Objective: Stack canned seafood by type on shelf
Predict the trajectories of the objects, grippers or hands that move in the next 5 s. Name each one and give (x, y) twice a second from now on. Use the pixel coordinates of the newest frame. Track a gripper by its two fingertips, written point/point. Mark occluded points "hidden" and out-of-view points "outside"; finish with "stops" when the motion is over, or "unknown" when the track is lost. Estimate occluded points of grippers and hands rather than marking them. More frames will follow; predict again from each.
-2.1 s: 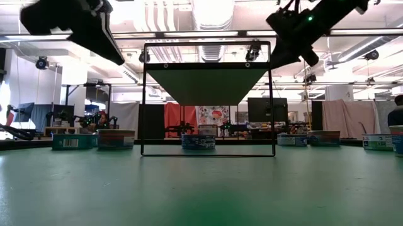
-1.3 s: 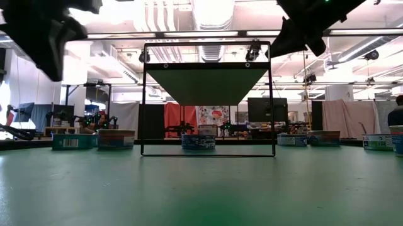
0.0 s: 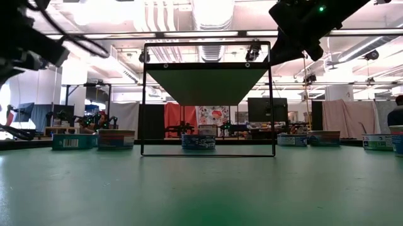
green-labeled tuna can: hidden hidden hidden (3, 146) (9, 147) (11, 148) (12, 148) (16, 148) (17, 148) (24, 150) (43, 150)
robot's left gripper: outside outside outside outside outside (13, 129)/(13, 129) (15, 133)/(15, 133) (20, 116)/(20, 116) outside (13, 138)/(13, 138) (64, 137)/(64, 137)
robot's right gripper: (264, 66)/(264, 66) (264, 65)/(264, 65) (264, 65)/(264, 65) (264, 65)/(264, 65) (264, 65)/(264, 65) (264, 65)/(264, 65) (264, 65)/(264, 66) (264, 66)/(264, 66) (264, 66)/(264, 66) (264, 66)/(264, 66) (266, 55)/(266, 55)

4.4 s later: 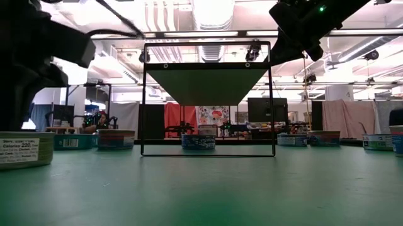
green-labeled tuna can: (20, 149) (40, 150) (59, 151) (64, 151) (87, 152) (95, 153) (96, 153) (99, 151) (97, 149) (99, 151) (73, 136)
robot's left gripper: (3, 140)/(3, 140) (47, 143)/(47, 143) (74, 121)/(74, 121) (20, 133)/(20, 133) (36, 141)/(36, 141) (27, 138)/(27, 138) (54, 125)/(54, 125) (58, 137)/(58, 137) (54, 140)/(54, 140) (52, 141)/(52, 141) (37, 154)/(37, 154)
robot's right gripper: (264, 66)/(264, 66) (265, 60)/(265, 60) (276, 40)/(276, 40) (267, 37)/(267, 37) (264, 37)/(264, 37) (286, 87)/(286, 87) (234, 118)/(234, 118) (171, 104)/(189, 123) (142, 109)/(185, 153) (130, 115)/(172, 159) (119, 107)/(162, 153)

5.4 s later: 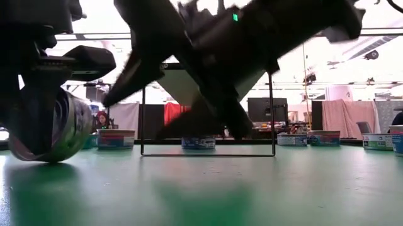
green-labeled tuna can: (52, 124) (45, 125) (39, 125) (43, 125) (37, 125) (33, 124) (44, 126) (42, 125) (39, 124) stops
robot's left gripper: (40, 153)/(40, 153) (22, 88)/(22, 88) (33, 59)/(33, 59) (41, 95)/(41, 95) (47, 93)/(47, 93) (43, 89)/(43, 89) (40, 102)/(40, 102) (39, 100)/(39, 100) (46, 97)/(46, 97) (17, 103)/(17, 103) (5, 79)/(5, 79)
robot's right gripper: (113, 100)/(156, 129) (109, 98)/(146, 111) (93, 78)/(132, 90) (79, 49)/(113, 56) (78, 54)/(107, 58) (67, 42)/(96, 52) (45, 62)/(78, 66) (39, 106)/(70, 95) (48, 104)/(71, 88) (28, 103)/(56, 93) (34, 106)/(55, 99)

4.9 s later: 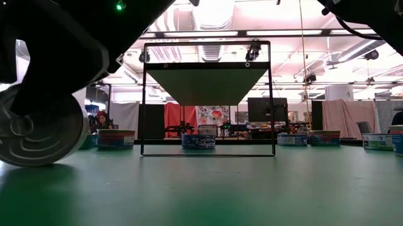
green-labeled tuna can: (39, 122) (35, 122) (25, 64) hidden hidden (225, 7) (235, 28) (241, 47) (242, 56) (243, 63) (244, 64)
robot's left gripper: (6, 82)/(6, 82) (10, 63)/(10, 63) (27, 57)/(27, 57) (25, 59)/(25, 59) (47, 52)/(47, 52) (76, 32)/(76, 32) outside (97, 8)/(97, 8) (98, 39)/(98, 39) (102, 49)/(102, 49) (102, 49)/(102, 49)
robot's right gripper: (31, 104)/(54, 96) (37, 104)/(50, 103) (16, 39)/(32, 49) outside outside outside (240, 27)/(242, 38) (242, 46)/(244, 57) (242, 53)/(245, 63) (242, 60)/(245, 71) (242, 63)/(247, 76)

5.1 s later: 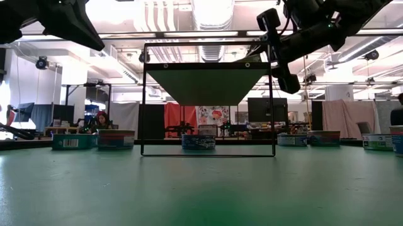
green-labeled tuna can: (244, 64) (244, 65) (244, 64) (242, 64) (236, 66) (235, 66) (235, 66) (235, 66) hidden hidden hidden
robot's right gripper: (242, 64)/(247, 75) (241, 62)/(248, 79) (236, 49)/(245, 71) (238, 56)/(249, 74) (226, 66)/(239, 81) (230, 56)/(244, 67) (236, 47)/(237, 48) (234, 63)/(234, 63) (237, 68)/(237, 68) stops

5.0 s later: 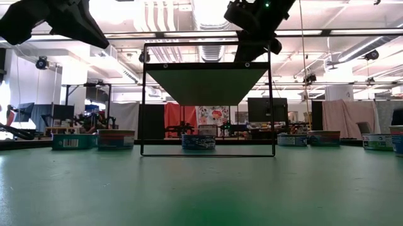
robot's left gripper: (107, 47)/(107, 47) (107, 47)/(107, 47) (107, 47)/(107, 47) (108, 46)/(108, 46) (108, 46)/(108, 46) (107, 46)/(107, 46) (71, 57)/(71, 57) outside outside outside outside
robot's right gripper: (236, 70)/(236, 70) (234, 71)/(234, 71) (234, 65)/(234, 65) (237, 45)/(237, 45) (246, 30)/(246, 30) (255, 33)/(255, 34) (252, 12)/(252, 12) (252, 12)/(252, 12) (252, 14)/(252, 14) outside (264, 6)/(264, 6)

